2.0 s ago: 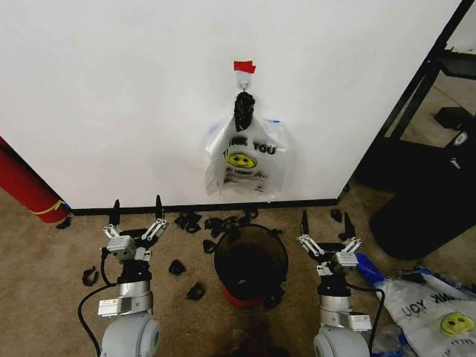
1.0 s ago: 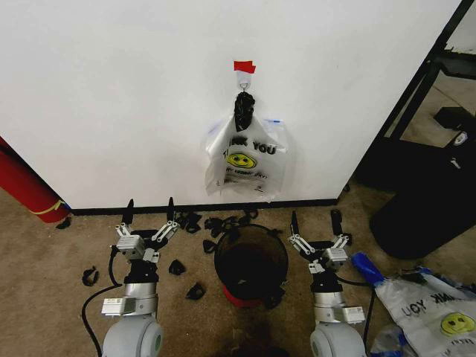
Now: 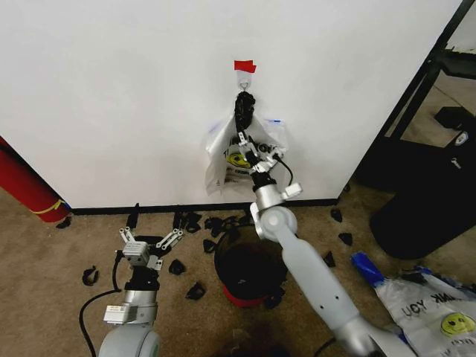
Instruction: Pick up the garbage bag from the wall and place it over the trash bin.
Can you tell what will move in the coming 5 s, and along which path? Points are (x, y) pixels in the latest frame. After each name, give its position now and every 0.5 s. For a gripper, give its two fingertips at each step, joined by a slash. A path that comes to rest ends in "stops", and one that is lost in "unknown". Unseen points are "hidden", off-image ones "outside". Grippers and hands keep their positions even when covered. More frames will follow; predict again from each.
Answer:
translucent smiley garbage bag with blue handles: (244, 158) (244, 158) (244, 158) (245, 159) (246, 161) (247, 163) (247, 165) (246, 167) (246, 168) stops
robot's left gripper: (139, 205)/(176, 206) (139, 207)/(176, 208) (140, 208)/(176, 209) (140, 208)/(176, 210) (138, 208)/(174, 209) (139, 208)/(174, 209) (137, 208)/(172, 208) (137, 206)/(172, 206) (177, 188)/(210, 204) (203, 168)/(229, 191) (187, 172)/(216, 192)
robot's right gripper: (249, 137)/(240, 127) (242, 134)/(232, 124) (237, 123)/(232, 118) (241, 124)/(241, 123) (245, 143)/(245, 143) (258, 193)/(258, 193) (267, 238)/(267, 238) (271, 259)/(271, 260) (254, 227)/(254, 227) (249, 236)/(249, 236) (263, 243)/(257, 257)

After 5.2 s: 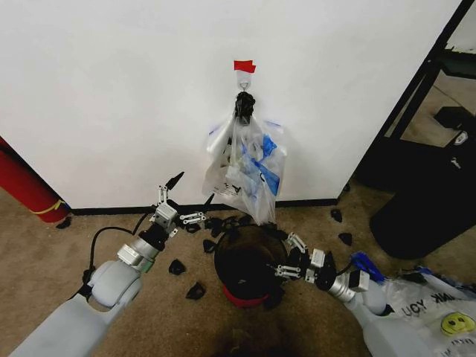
robot's left gripper: (183, 174)/(211, 194) (177, 178)/(206, 197) (178, 179)/(206, 198) (179, 184)/(208, 203) (178, 186)/(207, 205) (178, 187)/(207, 205) (180, 185)/(209, 203) (201, 165)/(231, 186) (238, 168)/(258, 195) (238, 168)/(255, 192) (227, 160)/(238, 173)
robot's right gripper: (269, 232)/(260, 255) (268, 257)/(268, 297) (274, 231)/(265, 264) (284, 180)/(263, 200) (273, 168)/(260, 190) (267, 173)/(261, 185) (273, 178)/(272, 178) (270, 170)/(269, 170) (273, 175)/(273, 175) (268, 179)/(268, 179) (269, 180)/(269, 180)

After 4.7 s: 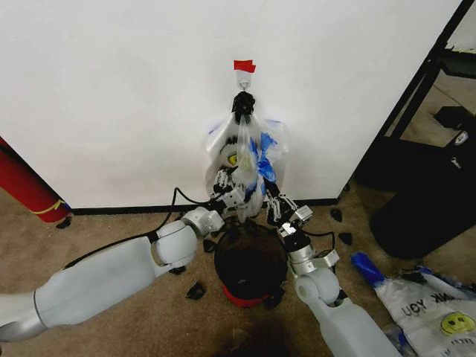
translucent smiley garbage bag with blue handles: (253, 168) (252, 167) (251, 166) (251, 167) (251, 168) (251, 169) (253, 168) (255, 168) (258, 169) (259, 172) (256, 186)
robot's left gripper: (237, 168)/(251, 190) (221, 161)/(229, 169) (214, 156)/(223, 163) (186, 143)/(207, 150) (196, 144)/(223, 155) (227, 153)/(247, 182) (237, 165)/(242, 186) (231, 168)/(233, 177) (221, 165)/(221, 165) (224, 176)/(224, 176) (213, 199)/(213, 199)
robot's right gripper: (265, 179)/(265, 180) (275, 182)/(275, 182) (282, 185)/(282, 185) (279, 189)/(279, 189) (277, 189)/(277, 189) (273, 188)/(272, 188) (272, 186)/(272, 186) (274, 186)/(274, 186) (278, 186)/(278, 186) (299, 187)/(298, 187) (298, 229)/(298, 229)

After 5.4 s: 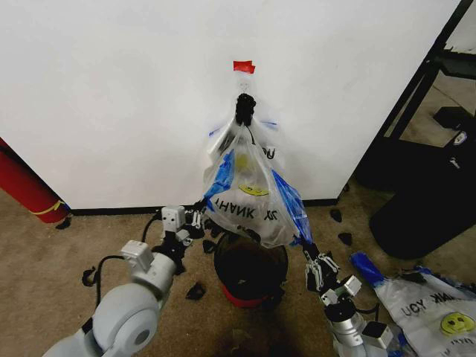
translucent smiley garbage bag with blue handles: (254, 196) (248, 205) (252, 202) (251, 208) (245, 225) (240, 221) (243, 218) (244, 228) (245, 243) (243, 252) (238, 262)
robot's left gripper: (203, 199)/(203, 199) (192, 207)/(192, 207) (182, 217)/(182, 217) (186, 222)/(187, 222) (187, 240)/(187, 240) (182, 238)/(183, 238) (182, 233)/(182, 233) (187, 230)/(187, 230) (203, 241)/(203, 241) (199, 253)/(199, 253) (188, 267)/(188, 267)
robot's right gripper: (302, 240)/(302, 240) (302, 244)/(302, 244) (319, 216)/(319, 217) (317, 215)/(317, 215) (297, 226)/(297, 227) (293, 228)/(293, 228) (304, 221)/(303, 221) (294, 218)/(294, 218) (280, 250)/(280, 250) (278, 268)/(278, 268) (283, 300)/(283, 300)

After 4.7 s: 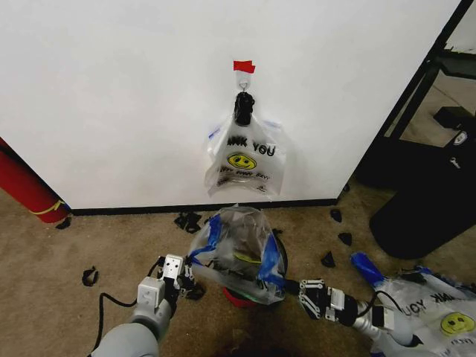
translucent smiley garbage bag with blue handles: (240, 254) (239, 265) (248, 266) (249, 273) (249, 271) (254, 269) stops
robot's left gripper: (191, 256)/(191, 256) (189, 278)/(189, 278) (195, 277)/(195, 277) (195, 283)/(195, 284) (194, 282)/(194, 282) (193, 274)/(207, 283) (186, 272)/(214, 291) (203, 218)/(235, 233) (231, 197)/(251, 216) (242, 202)/(254, 223) (240, 213)/(252, 234)
robot's right gripper: (278, 283)/(278, 283) (287, 312)/(287, 312) (311, 280)/(311, 280) (306, 310)/(306, 310) (308, 290)/(308, 290) (318, 280)/(316, 288) (331, 278)/(328, 304) (346, 219)/(332, 240) (365, 195)/(340, 205) (375, 203)/(349, 211) (373, 206)/(347, 215)

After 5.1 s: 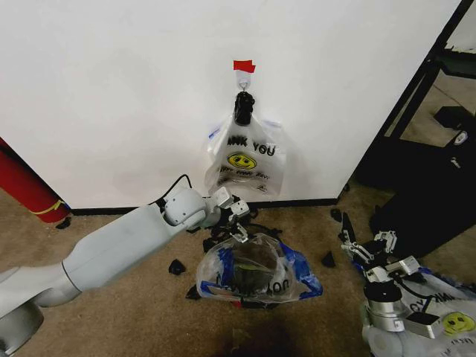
translucent smiley garbage bag with blue handles: (257, 271) (257, 273) (263, 265) (267, 247) (255, 248) (257, 251) (253, 253) (252, 253) (253, 252) (255, 249) (257, 247)
black mesh trash bin with red base: (251, 266) (251, 268) (254, 260) (253, 249) (242, 259) (245, 260) (241, 261) (240, 261) (241, 261) (245, 259) (248, 257)
robot's left gripper: (242, 214)/(253, 235) (246, 224)/(251, 234) (244, 224)/(244, 225) (223, 224)/(224, 224) (211, 245)/(212, 245) (213, 250)/(216, 249) (197, 244)/(215, 240) (188, 230)/(218, 230) (191, 232)/(221, 232) (190, 233)/(220, 233) (193, 221)/(223, 223)
robot's right gripper: (374, 208)/(347, 216) (375, 211)/(348, 220) (371, 210)/(343, 220) (366, 209)/(339, 218) (358, 209)/(332, 219) (350, 214)/(323, 221) (324, 228)/(299, 232) (300, 250)/(277, 244) (280, 250)/(260, 246) (276, 255)/(266, 252) (279, 247)/(279, 246)

